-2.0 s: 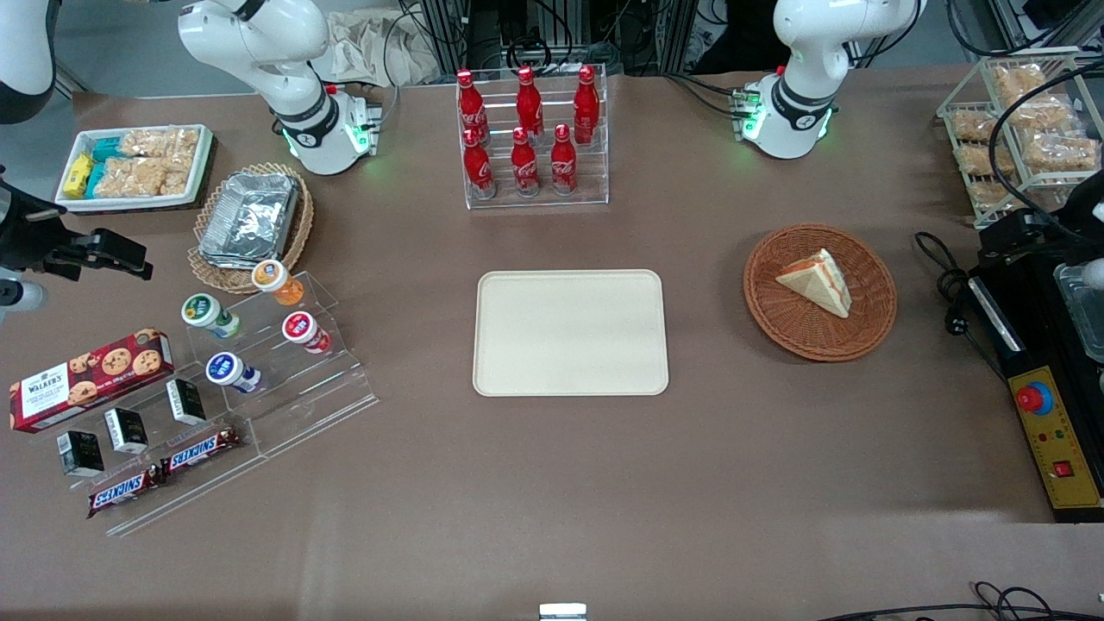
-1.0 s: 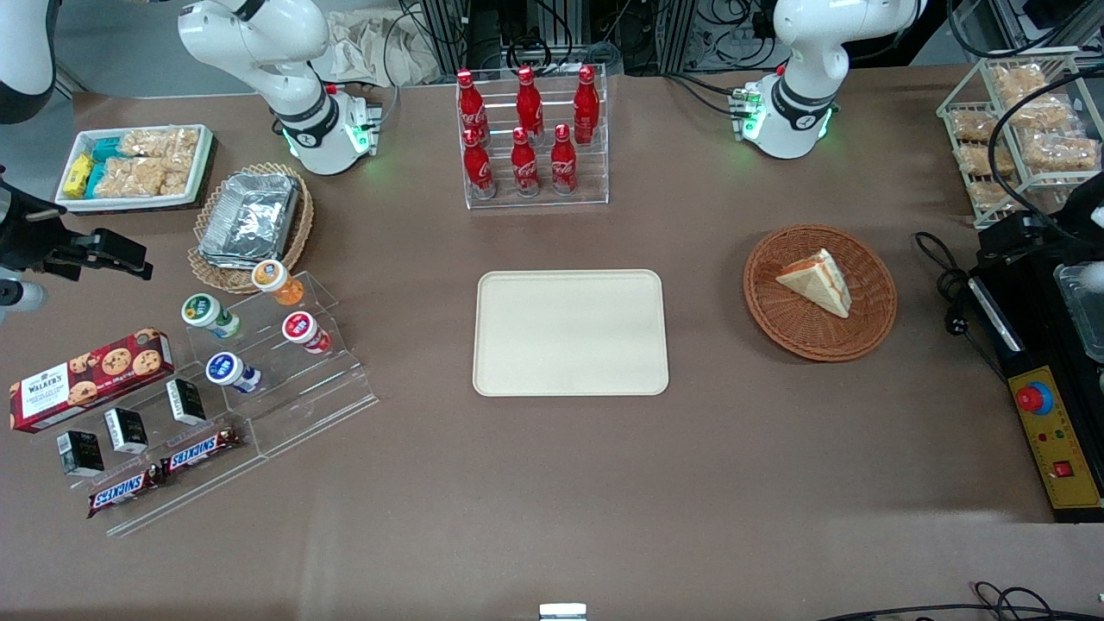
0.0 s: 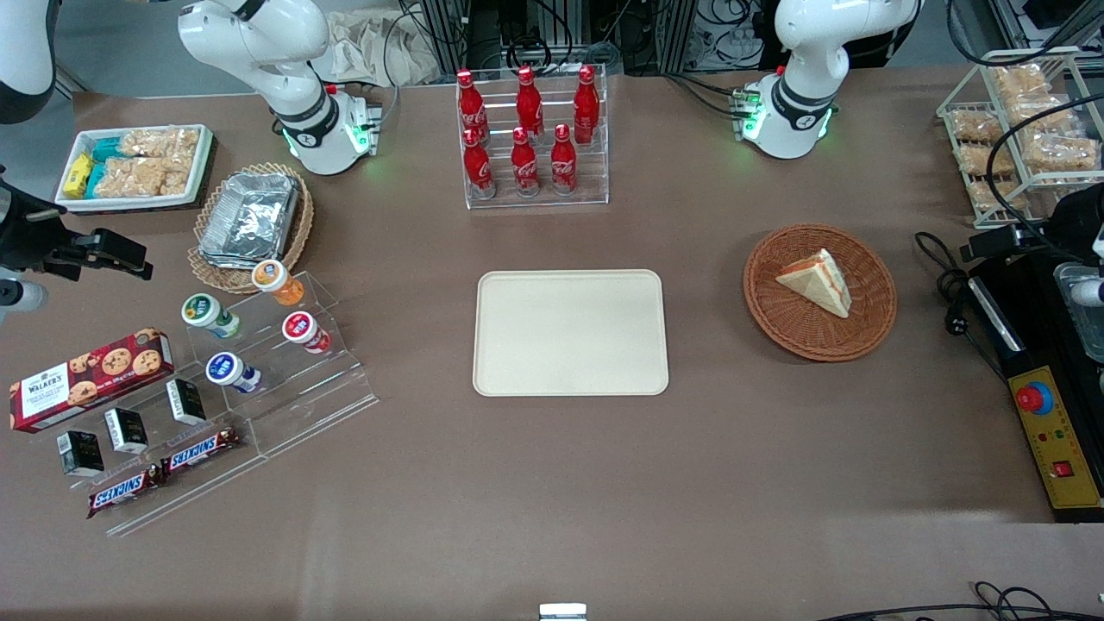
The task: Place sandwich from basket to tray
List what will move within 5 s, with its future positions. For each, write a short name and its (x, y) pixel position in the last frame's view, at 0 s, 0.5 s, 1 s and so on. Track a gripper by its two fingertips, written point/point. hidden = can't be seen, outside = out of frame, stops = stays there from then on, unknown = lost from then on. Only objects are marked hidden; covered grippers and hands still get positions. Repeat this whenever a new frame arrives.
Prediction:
triangular sandwich: (818, 283) (818, 283) (818, 283) (818, 283) (818, 283) (817, 283) (816, 283) (825, 282) (845, 278) (893, 276) (849, 280)
gripper: (964, 256)/(1023, 247) (912, 260)/(956, 238) (867, 260)/(901, 231) (842, 275)/(865, 241) (821, 290)/(838, 255) (806, 295)/(822, 259) (802, 291)/(812, 267) (806, 286)/(812, 272) (827, 276)/(834, 264) (878, 268)/(887, 257) (834, 273)/(846, 263)

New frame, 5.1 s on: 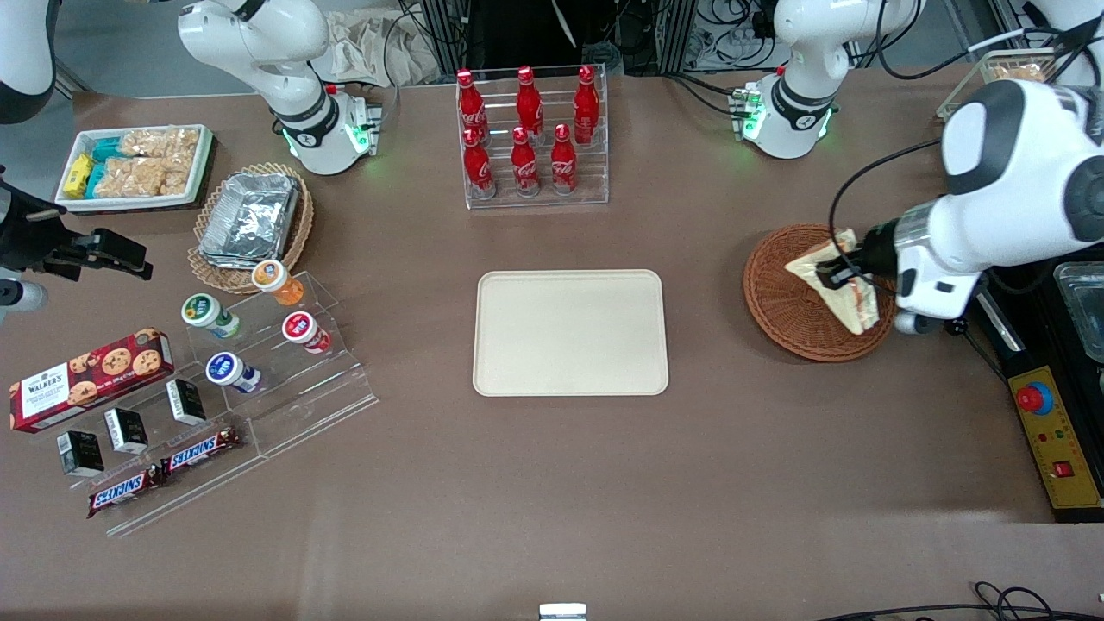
triangular sandwich: (838, 281) (746, 286) (685, 312) hidden hidden hidden hidden hidden (649, 333) stops
gripper: (819, 273)/(832, 264) (728, 269)/(743, 264) (669, 291)/(684, 289) (644, 310)/(658, 309) (645, 315)/(658, 313) (643, 317)/(658, 316) (632, 318)/(664, 315) (632, 323)/(678, 317) (700, 314)/(753, 302) (780, 317)/(839, 304) (896, 305)/(962, 298)

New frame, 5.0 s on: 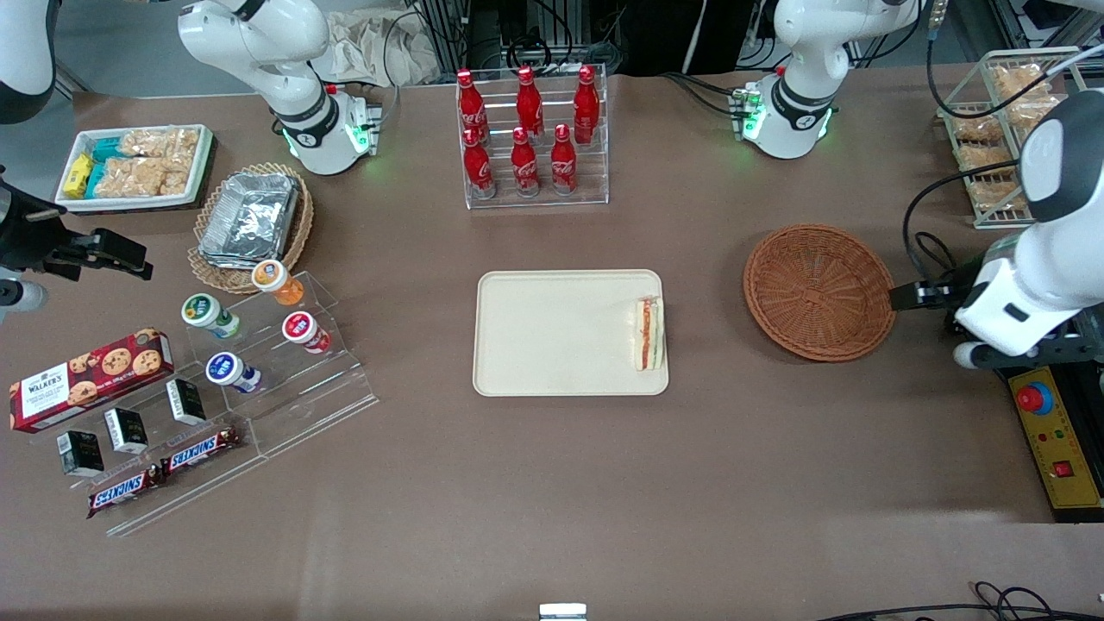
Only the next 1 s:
gripper: (898, 305)/(964, 298) (942, 292)/(1014, 285) (962, 290)/(1035, 282)

